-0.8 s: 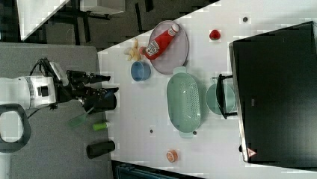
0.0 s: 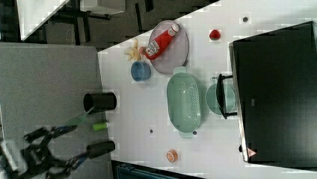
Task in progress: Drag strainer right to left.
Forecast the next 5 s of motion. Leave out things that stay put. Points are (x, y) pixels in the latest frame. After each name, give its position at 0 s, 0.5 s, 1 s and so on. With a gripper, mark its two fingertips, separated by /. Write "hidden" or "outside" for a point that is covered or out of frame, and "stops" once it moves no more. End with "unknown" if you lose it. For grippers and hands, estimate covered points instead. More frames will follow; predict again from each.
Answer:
green oval strainer: (184, 102) (184, 102) (184, 103) (183, 105) (183, 106) (179, 105) (171, 103) (157, 106) (149, 106) (143, 105) (137, 105)
black robot gripper: (77, 127)/(89, 154) (134, 117)/(141, 140) (178, 109)/(182, 129) (183, 106)/(186, 124) (187, 103)/(190, 120) (183, 100)/(186, 118) (173, 99)/(175, 117) (159, 102)/(160, 119) (151, 103)/(152, 119) (145, 102)/(146, 119) (140, 102)/(140, 118)

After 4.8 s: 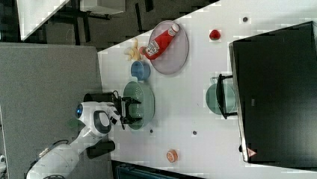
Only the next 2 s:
green oval strainer: (139, 105) (136, 105) (133, 105) stops
black robot gripper: (142, 102)/(142, 118) (136, 102)/(137, 118) (131, 102)/(132, 118) (113, 94)/(117, 111) (88, 80)/(95, 101)

